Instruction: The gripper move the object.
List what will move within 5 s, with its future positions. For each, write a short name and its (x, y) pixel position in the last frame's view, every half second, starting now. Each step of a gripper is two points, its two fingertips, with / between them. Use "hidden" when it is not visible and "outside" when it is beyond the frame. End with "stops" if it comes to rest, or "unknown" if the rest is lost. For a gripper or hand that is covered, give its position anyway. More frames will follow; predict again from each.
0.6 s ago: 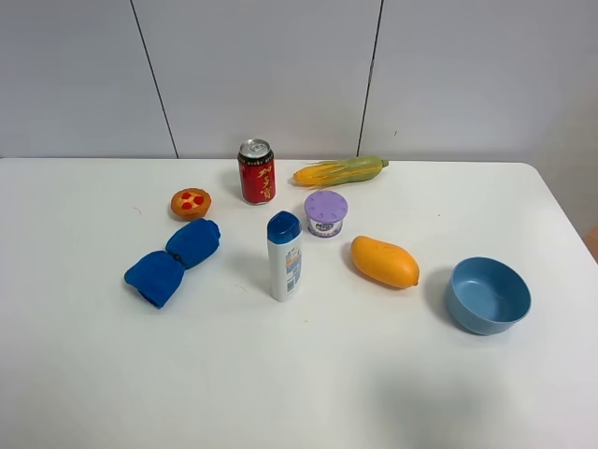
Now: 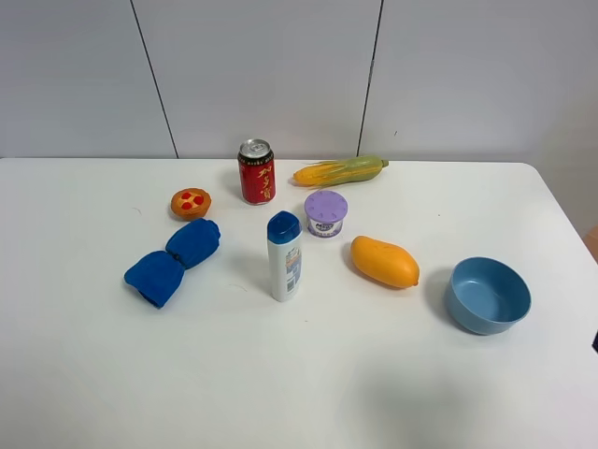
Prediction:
orange mango: (384, 261) (384, 261) (384, 261) (384, 261) (384, 261) (384, 261) (384, 259) (385, 256) (390, 248) (425, 222) (481, 247)
black robot gripper: outside outside (507, 250)/(502, 235) (466, 263)/(470, 242) (423, 274)/(435, 249) (390, 281)/(405, 251) (376, 282)/(392, 251) (376, 279)/(392, 248) (380, 271)/(396, 241) (412, 246)/(431, 216) (466, 270)/(484, 240)

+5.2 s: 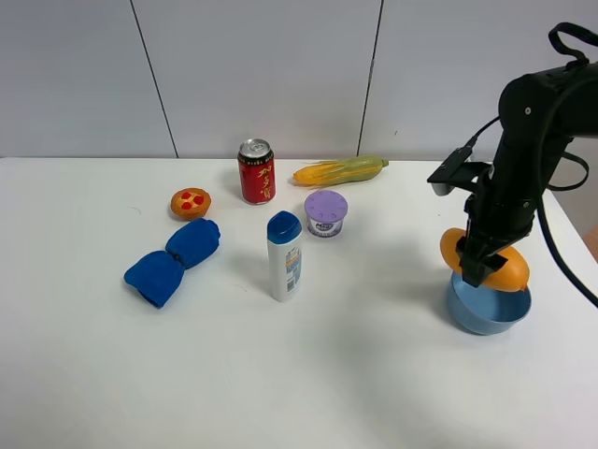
orange mango: (484, 260) (518, 236) (499, 228) (484, 215) (474, 220) (473, 235) stops
black robot gripper: (470, 284)/(487, 254) (510, 261)/(521, 232) (509, 255)/(504, 224) (492, 242)/(489, 211) (481, 243)/(479, 214) (475, 252)/(477, 223) (471, 219)/(484, 205) (502, 125)/(497, 114) outside outside outside

